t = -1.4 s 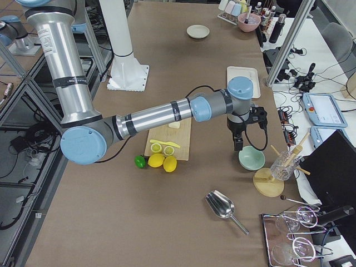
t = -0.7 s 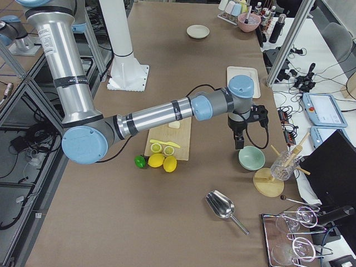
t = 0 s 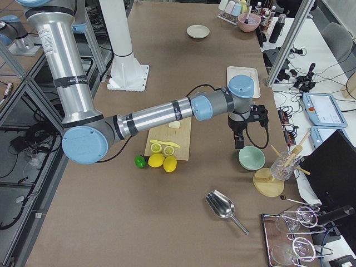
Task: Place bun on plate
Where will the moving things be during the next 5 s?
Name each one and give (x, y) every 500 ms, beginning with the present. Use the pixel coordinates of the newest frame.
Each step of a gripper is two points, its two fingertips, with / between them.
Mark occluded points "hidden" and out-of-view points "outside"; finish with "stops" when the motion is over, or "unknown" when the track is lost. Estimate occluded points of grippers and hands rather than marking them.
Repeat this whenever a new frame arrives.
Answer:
round cream plate: (198, 32) (198, 32) (198, 32) (198, 32) (198, 32) (198, 32) (198, 32) (198, 32) (199, 32) (200, 32) (208, 28)
robot's left gripper: outside outside outside (214, 2)/(212, 6) (209, 11)/(206, 15) (205, 19)/(202, 23) (203, 24)/(200, 26) (202, 26)/(200, 28) (201, 28)/(200, 28) (202, 28)/(202, 28) (210, 23)/(210, 23)
robot's right gripper: (235, 131)/(238, 148) (235, 127)/(238, 144) (232, 122)/(236, 138) (226, 112)/(231, 127) (226, 108)/(231, 122) (227, 105)/(233, 119) (226, 104)/(232, 119) (227, 103)/(233, 118) (228, 101)/(234, 115) stops

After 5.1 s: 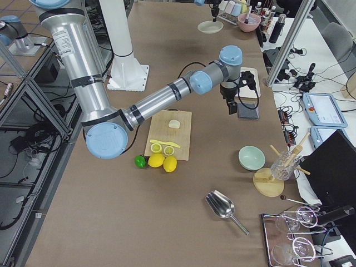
round cream plate: (210, 27) (207, 40) (203, 53) (194, 68) (191, 74) (187, 78) stops
robot's left gripper: (212, 23)/(212, 23) (214, 29)/(214, 29) (208, 46)/(208, 46) (196, 61)/(196, 61) (189, 67)/(188, 67) (197, 60)/(195, 62) (213, 42)/(211, 46) (223, 31)/(220, 35) (223, 28)/(220, 33) stops
robot's right gripper: (225, 99)/(231, 113) (223, 99)/(228, 113) (221, 99)/(227, 113) (221, 99)/(227, 113) (221, 98)/(227, 112) (220, 99)/(226, 113) (213, 105)/(218, 119) (195, 111)/(198, 125) (181, 110)/(182, 123) (174, 116)/(174, 127) (173, 119)/(173, 129)

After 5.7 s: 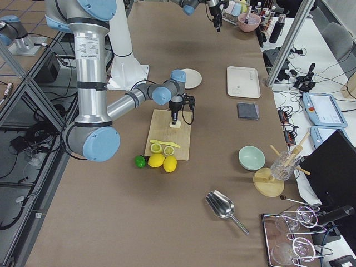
small pale bun: (175, 124) (181, 113) (189, 92) (194, 75) (189, 74) (186, 75) (182, 76) stops
robot's left gripper: (220, 27)/(217, 32) (219, 28)/(217, 33) (219, 29)/(216, 34) (218, 32)/(215, 36) (217, 32)/(214, 36) (217, 32)/(214, 37) (216, 32)/(214, 36) (216, 32)/(214, 36) (224, 22)/(223, 26) (228, 4)/(228, 9) outside
robot's right gripper: (173, 122)/(173, 124) (181, 111)/(181, 112) (193, 87)/(193, 88) (192, 73)/(192, 74) (189, 73)/(189, 74) (184, 73)/(184, 74) (181, 69)/(184, 77) (189, 66)/(193, 76) (209, 76)/(213, 88) (226, 93)/(232, 107) (234, 109)/(242, 124)

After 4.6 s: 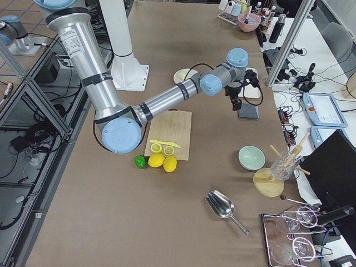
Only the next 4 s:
robot's left gripper: (228, 2)/(229, 6) outside outside outside outside outside stops
robot's right gripper: (228, 96)/(235, 110) (235, 112)/(243, 127) (239, 127)/(248, 143) (238, 134)/(246, 152) (236, 139)/(243, 157) (236, 140)/(243, 158) (236, 141)/(243, 159) (238, 152)/(245, 170) (236, 157)/(242, 175)

